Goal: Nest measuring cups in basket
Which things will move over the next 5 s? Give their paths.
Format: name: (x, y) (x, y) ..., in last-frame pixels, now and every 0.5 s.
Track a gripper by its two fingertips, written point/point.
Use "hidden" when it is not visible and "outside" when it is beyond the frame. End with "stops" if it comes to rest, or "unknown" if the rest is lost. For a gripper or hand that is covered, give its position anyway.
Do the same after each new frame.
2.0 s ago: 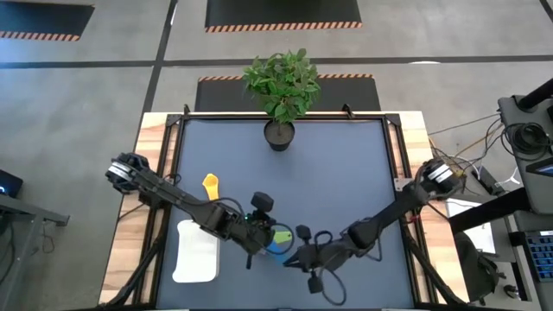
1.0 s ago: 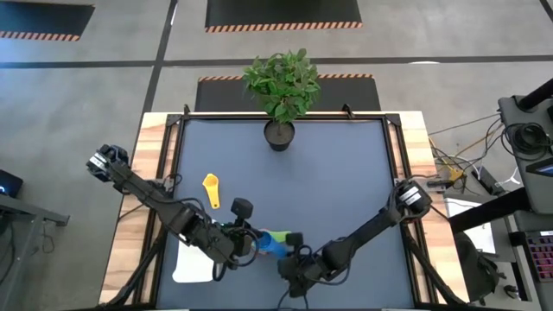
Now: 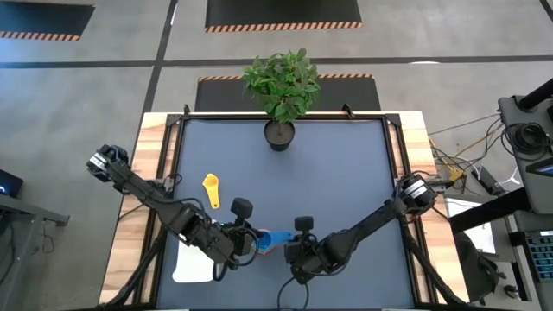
yellow measuring cup: (212, 188) (212, 188) (212, 188) (212, 188) (212, 188) (211, 188) (209, 187) (214, 181) (245, 208) (250, 219) (255, 231)
robot's left gripper: (264, 234)/(264, 234) (254, 229)/(254, 229) (238, 204)/(238, 204) (218, 182)/(218, 182) (218, 181)/(221, 183) (214, 180)/(218, 182) (215, 181)/(216, 182) (223, 180)/(223, 180) (246, 215)/(246, 215) (254, 242)/(254, 242) (256, 242)/(256, 242)
robot's right gripper: (289, 243)/(289, 243) (295, 242)/(295, 242) (299, 223)/(299, 223) (304, 206)/(304, 206) stops

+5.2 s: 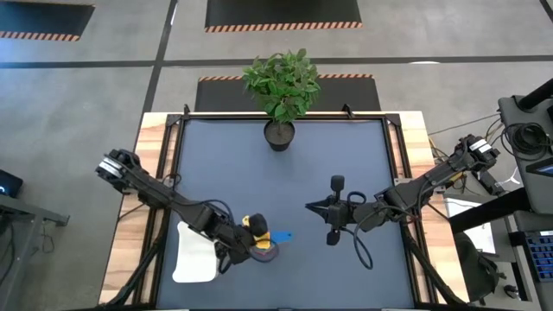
yellow measuring cup: (257, 235) (259, 235) (259, 235) (259, 235) (260, 235) (260, 236) (262, 235) (265, 234) stops
robot's left gripper: (255, 243)/(255, 243) (257, 241)/(256, 241) (260, 242)/(257, 244) (259, 238)/(257, 240) (242, 232)/(242, 232) (247, 224)/(247, 224) (255, 222)/(255, 222) (263, 224)/(263, 224) (271, 222)/(271, 222) (275, 209)/(275, 209) (268, 218)/(268, 218)

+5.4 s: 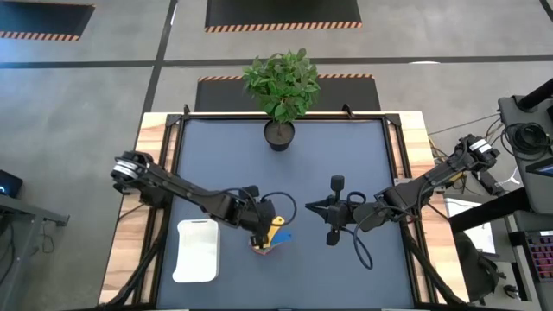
robot's left gripper: (268, 215)/(268, 215) (270, 214)/(270, 214) (270, 214)/(270, 214) (272, 216)/(272, 216) (275, 221)/(275, 221) (277, 224)/(277, 224) (274, 219)/(274, 219) (275, 223)/(275, 223) (275, 228)/(275, 228) stops

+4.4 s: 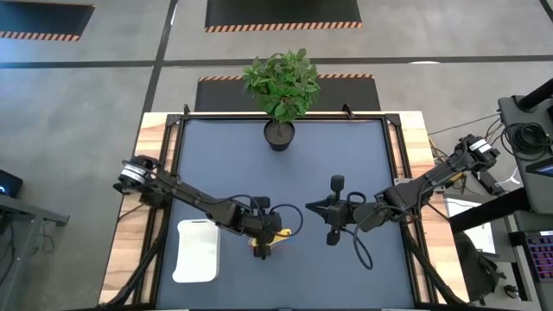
robot's left gripper: (275, 229)/(275, 229) (275, 230)/(275, 230) (275, 231)/(275, 231) (274, 232)/(274, 232) (270, 250)/(270, 250) (263, 259)/(263, 260) (261, 253)/(257, 268) (261, 240)/(256, 260) (263, 243)/(258, 262) (263, 242)/(259, 259) (263, 244)/(261, 255)

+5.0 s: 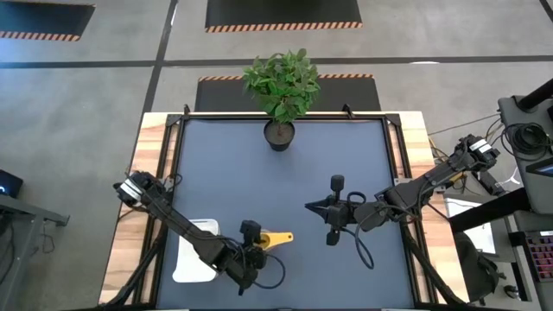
yellow measuring cup: (271, 239) (270, 238) (269, 238) (270, 237) (268, 235) (241, 230) (212, 243) (198, 250) (192, 249) (193, 244) (194, 241)
red measuring cup: (267, 243) (266, 242) (265, 242) (266, 241) (264, 240) (240, 237) hidden hidden hidden hidden hidden
robot's left gripper: (263, 244)/(261, 255) (263, 247)/(261, 253) (262, 248)/(261, 253) (263, 246)/(262, 251) (264, 245)/(263, 251) (244, 243)/(246, 249) (216, 257)/(219, 262) (204, 266)/(208, 271) (196, 259)/(200, 263) (200, 253)/(204, 257) (201, 253)/(205, 257)
robot's right gripper: (305, 205)/(305, 205) (305, 205)/(305, 205) (305, 205)/(305, 205) (305, 205)/(305, 205) (304, 204)/(304, 204) (302, 198)/(302, 198) stops

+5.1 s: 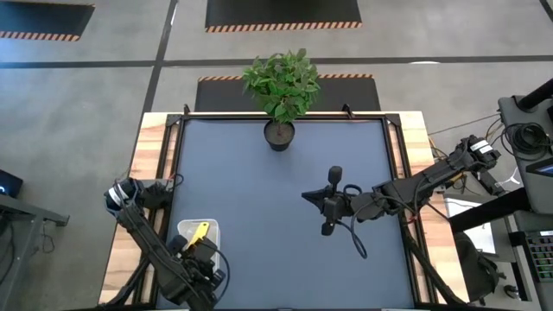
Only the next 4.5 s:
robot's left gripper: (202, 253)/(206, 256) (201, 252)/(206, 256) (202, 252)/(206, 256) (203, 252)/(207, 255) (203, 252)/(208, 256) (203, 253)/(209, 257) (203, 254)/(208, 259) (203, 255)/(209, 260) (201, 257)/(211, 267) (219, 264)/(222, 276)

